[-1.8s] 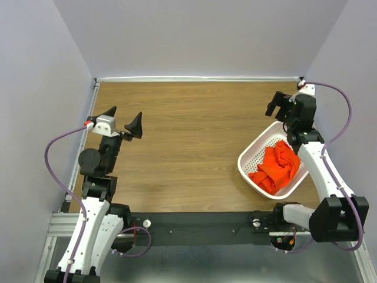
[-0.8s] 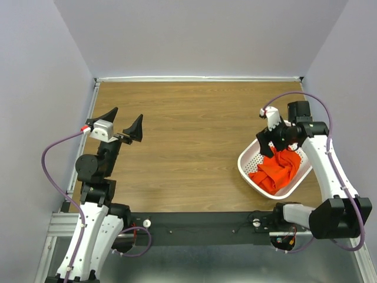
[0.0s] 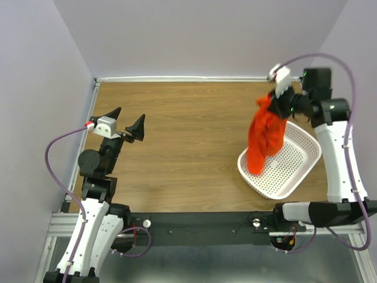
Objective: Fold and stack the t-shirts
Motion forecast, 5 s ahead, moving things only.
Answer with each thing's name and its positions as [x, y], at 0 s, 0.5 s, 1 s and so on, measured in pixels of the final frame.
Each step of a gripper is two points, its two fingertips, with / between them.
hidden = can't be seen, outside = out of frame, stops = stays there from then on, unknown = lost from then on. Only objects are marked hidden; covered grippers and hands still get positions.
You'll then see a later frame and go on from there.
orange t-shirt: [266, 132] [220, 135] [199, 142] [199, 147] stops
white perforated basket: [279, 160] [279, 160] [279, 160] [279, 160] [283, 158] [289, 132] [292, 103] [297, 98] stops
robot's left gripper: [122, 107]/[144, 113] [122, 107]/[144, 113] [121, 107]/[143, 114] [122, 108]/[144, 116] [122, 108]/[144, 116] [122, 108]/[144, 116] [122, 108]/[144, 116] [124, 108]/[145, 117] [143, 105]/[160, 114] [163, 125]/[177, 130] [158, 145]/[171, 143]
robot's right gripper: [268, 106]/[268, 106] [219, 80]/[219, 80] [225, 122]/[241, 111] [254, 135]/[273, 138] [251, 142]/[261, 145] [260, 131]/[261, 131] [264, 107]/[264, 107] [270, 104]/[276, 101] [255, 95]/[271, 86] [196, 140]/[204, 128] [203, 131]/[207, 128]

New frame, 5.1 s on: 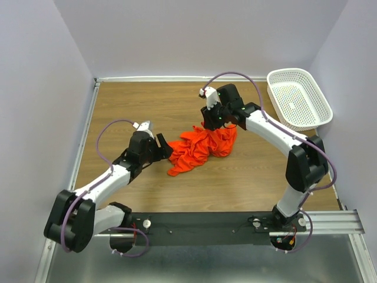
orange t-shirt: [201, 147] [201, 147] [200, 145] [193, 138] [188, 127] [192, 117] [193, 121] [189, 146] [187, 158] stops
robot's left gripper: [160, 152]/[172, 149] [168, 154]/[177, 152] [172, 152]/[175, 151] [153, 112]/[153, 112] [113, 96]/[113, 96] [136, 70]/[136, 70] [142, 52]/[142, 52] [140, 131]/[154, 130] [140, 116]/[155, 116] [134, 134]/[148, 132] [137, 144]/[148, 143]
robot's right gripper: [204, 127]/[208, 123] [205, 130]/[213, 123] [206, 133]/[207, 133] [223, 96]/[223, 96] [238, 80]/[238, 80] [241, 67]/[241, 67] [260, 76]/[260, 76] [229, 162]/[232, 145] [224, 127]/[233, 122] [237, 129]/[246, 127] [237, 131]/[246, 129]

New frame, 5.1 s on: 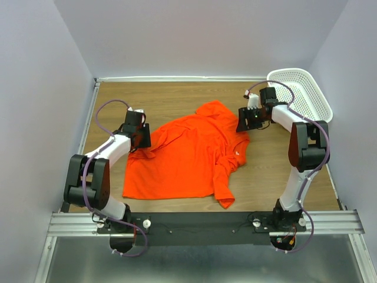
orange t-shirt: [187, 158] [187, 157] [186, 155] [186, 153] [187, 148] [187, 145] [186, 138] [180, 117] [187, 129] stops
robot's left gripper: [138, 144]/[148, 144] [144, 140]/[144, 140] [143, 129]/[143, 129] [143, 127]/[143, 127] [135, 114]/[135, 114] [132, 108]/[132, 108] [135, 124]/[135, 124] [120, 92]/[120, 92] [130, 127]/[130, 127] [131, 127]/[131, 127] [133, 130]/[133, 130]
robot's right gripper: [237, 131]/[246, 129] [236, 131]/[245, 129] [238, 128]/[246, 127] [239, 129]/[239, 129] [248, 97]/[248, 97] [249, 97]/[249, 97] [258, 114]/[258, 114] [248, 86]/[248, 86] [247, 126]/[247, 126] [242, 121]/[249, 116] [219, 112]/[225, 109]

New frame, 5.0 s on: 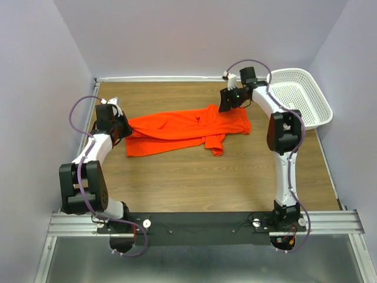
orange t-shirt: [187, 129] [188, 130] [189, 134] [190, 136] [190, 136] [190, 136] [191, 133] [200, 117] [222, 132] [198, 160] [189, 154]
robot's left gripper: [133, 130]/[133, 130] [134, 129]/[134, 129] [135, 127]/[135, 127] [139, 131]/[139, 131] [140, 131]/[140, 131] [140, 131]/[140, 131] [136, 122]/[136, 122] [100, 80]/[100, 80] [98, 88]/[98, 88] [133, 110]/[133, 110] [136, 113]/[136, 113]
robot's right gripper: [219, 112]/[225, 109] [221, 118]/[221, 118] [232, 112]/[232, 112] [244, 166]/[247, 161] [241, 152]/[246, 150] [240, 153]/[241, 153] [254, 113]/[254, 113] [309, 27]/[309, 27] [361, 12]/[361, 12] [245, 88]/[245, 88] [224, 94]/[224, 94]

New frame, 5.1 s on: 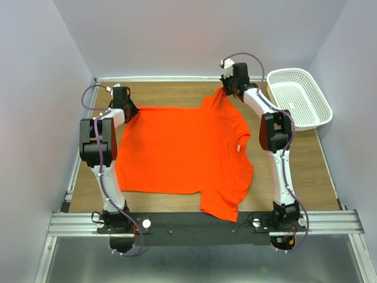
orange t-shirt: [188, 151] [188, 147] [188, 147] [188, 147] [188, 147] [205, 154] [219, 159] stops
robot's left gripper: [135, 112]/[135, 112] [126, 107]/[136, 101] [117, 100]/[127, 95] [123, 122]/[133, 118] [122, 122]/[132, 118] [123, 121]/[134, 118] [132, 121]/[142, 117] [154, 114]/[161, 113] [154, 118]/[158, 117] [159, 117]/[159, 117] [153, 117]/[153, 117]
robot's right gripper: [224, 89]/[224, 89] [220, 88]/[235, 83] [225, 124]/[234, 118] [248, 160]/[255, 153] [249, 166]/[252, 164] [270, 177]/[270, 177] [287, 172]/[300, 161] [250, 129]/[256, 123] [244, 108]/[252, 105] [239, 96]/[248, 95] [242, 96]/[252, 96]

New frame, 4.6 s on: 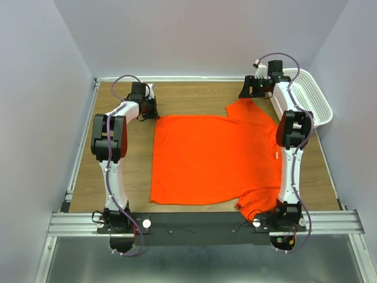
orange t-shirt: [221, 159] [220, 158] [218, 158] [218, 158] [216, 155] [203, 137] [203, 132] [210, 140] [203, 156] [189, 159] [191, 136]
robot's left gripper: [159, 117]/[159, 117] [152, 117]/[152, 117] [152, 117]/[152, 117] [151, 117]/[151, 117] [151, 117]/[151, 117] [141, 89]/[141, 89] [80, 54]/[80, 54] [54, 71]/[54, 71] [123, 88]/[123, 88] [140, 110]/[140, 110] [133, 105]/[133, 105]
robot's right gripper: [239, 97]/[249, 97] [242, 95]/[252, 95] [240, 95]/[248, 95] [239, 96]/[243, 96] [241, 96]/[241, 96] [242, 67]/[242, 67] outside outside [254, 81]/[254, 81] [236, 99]/[236, 99] [234, 82]/[234, 82]

